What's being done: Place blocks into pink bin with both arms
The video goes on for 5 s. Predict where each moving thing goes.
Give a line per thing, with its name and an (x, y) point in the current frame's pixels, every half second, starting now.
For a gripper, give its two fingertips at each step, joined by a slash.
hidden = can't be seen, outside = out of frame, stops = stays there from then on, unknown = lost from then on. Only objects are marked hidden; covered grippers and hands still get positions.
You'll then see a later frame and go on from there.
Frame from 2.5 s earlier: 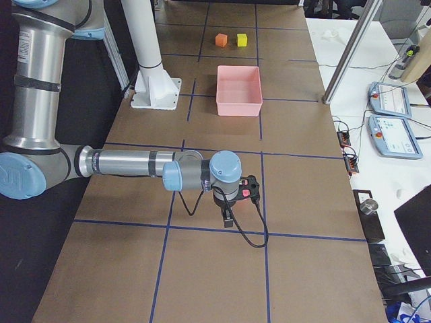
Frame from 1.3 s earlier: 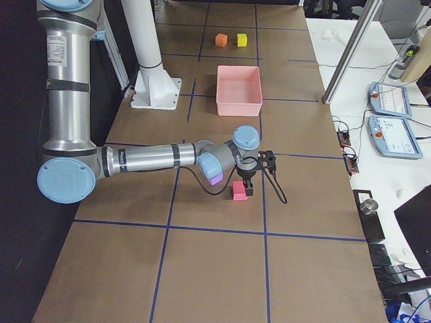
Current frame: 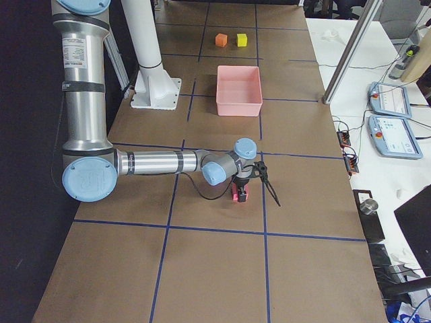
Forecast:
red block: (240, 191) (248, 161) (255, 131) (249, 113) (237, 102) (228, 94) (228, 94) (228, 94) (228, 94) (228, 94) hidden
robot's left gripper: outside outside outside outside outside outside (245, 12)/(245, 17) (244, 27)/(246, 32) (241, 35)/(243, 41) (240, 40)/(241, 45) (244, 40)/(244, 43)
robot's right gripper: (236, 183)/(240, 200) (241, 175)/(244, 187) (256, 132)/(257, 143) (252, 91)/(250, 99) (234, 74)/(231, 82) (231, 70)/(228, 81) (245, 77)/(245, 89) (258, 96)/(262, 110) (258, 105)/(264, 119) (257, 108)/(263, 122) (254, 115)/(260, 129)

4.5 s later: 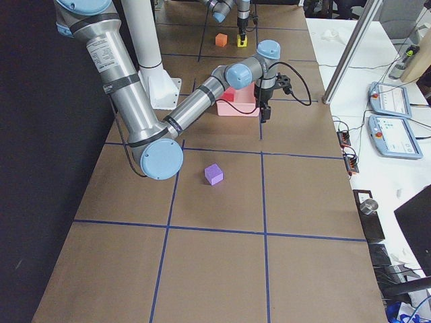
purple block: (213, 174) (213, 174) (213, 174) (213, 174) (213, 174) (213, 174) (213, 174) (219, 157) (227, 132) (236, 107) (240, 98)
yellow block: (242, 40) (247, 39) (253, 42) (250, 58) (243, 80) stops
robot's left gripper: (240, 40)/(241, 45) (244, 40)/(244, 43) (253, 42)/(255, 45) (248, 57)/(249, 61) (239, 64)/(240, 71) (238, 63)/(239, 71) (238, 63)/(239, 70) (238, 62)/(238, 70) (236, 57)/(235, 65) (240, 43)/(236, 51) (240, 31)/(234, 37)
robot's right gripper: (257, 108)/(263, 122) (254, 115)/(260, 129) (245, 136)/(252, 151) (234, 152)/(240, 168) (228, 155)/(235, 171) (213, 160)/(221, 175) (206, 168)/(214, 181) (208, 166)/(214, 176) (218, 143)/(221, 153) (233, 108)/(234, 118) (237, 81)/(236, 89)

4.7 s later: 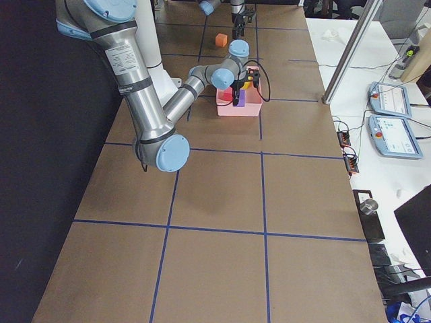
robot's left gripper: (242, 37)/(237, 45) (238, 29)/(232, 36) (232, 28)/(227, 34) (230, 31)/(226, 36) (224, 37)/(220, 42) (221, 40)/(218, 45) (222, 41)/(220, 44) (232, 42)/(230, 46) (236, 46)/(235, 50) (232, 58)/(231, 64) (233, 54)/(231, 63)
robot's right gripper: (235, 96)/(235, 106) (237, 77)/(236, 85) (237, 75)/(234, 85) (236, 77)/(233, 88) (236, 81)/(232, 92) (235, 83)/(232, 94) (234, 84)/(231, 95) (235, 87)/(235, 99) (237, 98)/(240, 111) (235, 109)/(240, 122) (233, 119)/(238, 133)

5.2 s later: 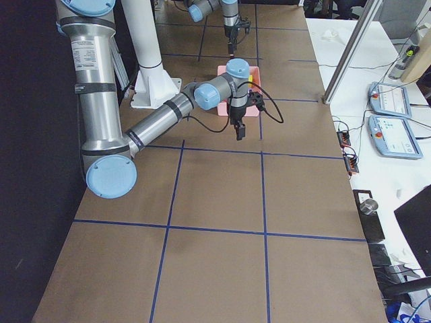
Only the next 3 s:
robot's left gripper: (235, 50)/(233, 59) (249, 27)/(244, 35) (252, 1)/(247, 7) outside outside stops
robot's right gripper: (233, 125)/(239, 140) (232, 154)/(241, 171) (224, 194)/(234, 216) (218, 206)/(223, 230) stops

